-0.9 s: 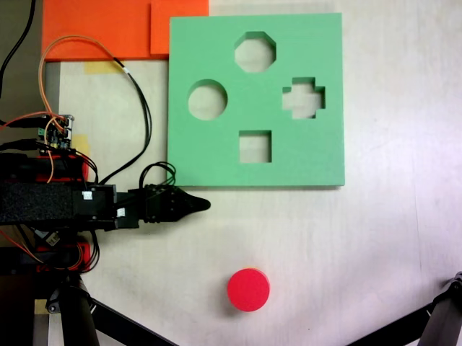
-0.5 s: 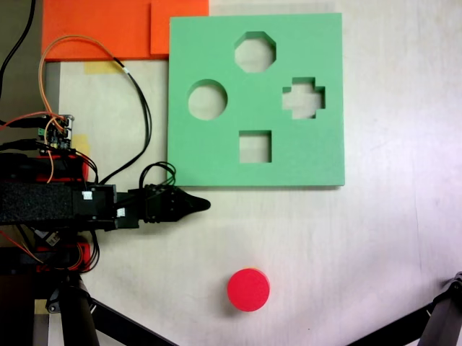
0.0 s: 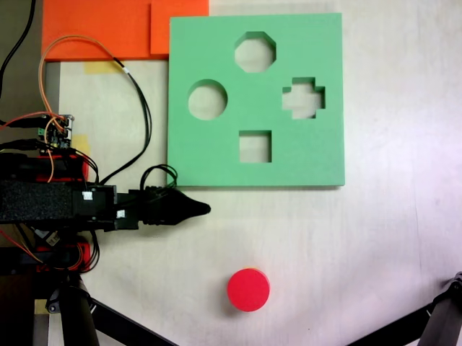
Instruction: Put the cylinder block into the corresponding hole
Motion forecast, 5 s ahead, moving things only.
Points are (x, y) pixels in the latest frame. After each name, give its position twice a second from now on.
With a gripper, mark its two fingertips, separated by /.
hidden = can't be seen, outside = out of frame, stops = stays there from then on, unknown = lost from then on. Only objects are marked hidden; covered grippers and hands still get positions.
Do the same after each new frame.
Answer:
red cylinder block: (248, 289) (248, 289) (248, 289) (248, 289) (248, 289) (250, 290) (254, 289) (264, 255) (262, 179) (249, 90) (225, 48)
gripper: (210, 206)/(191, 205) (211, 259)/(216, 222) (201, 268)/(209, 227) (190, 296)/(209, 240) (225, 314)/(244, 259) (251, 327)/(271, 274) (262, 318)/(276, 281) (270, 297)/(282, 256) (281, 176)/(270, 138) (276, 75)/(249, 51) (250, 57)/(221, 38)

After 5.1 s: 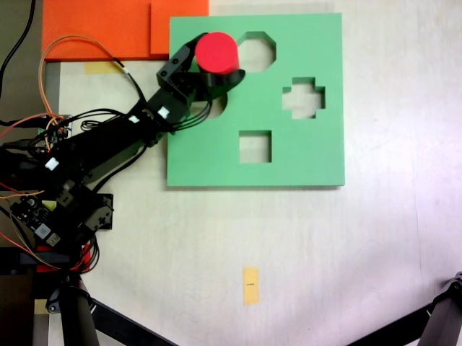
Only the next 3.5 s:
red cylinder block: (217, 53) (210, 73) (206, 83) (208, 87) (207, 94) stops
gripper: (244, 61)/(215, 42) (235, 84)/(206, 66) (233, 90)/(204, 72) (235, 93)/(207, 76) (230, 121)/(183, 94) (231, 126)/(213, 115) (224, 204)/(203, 204) (210, 201)/(189, 202)

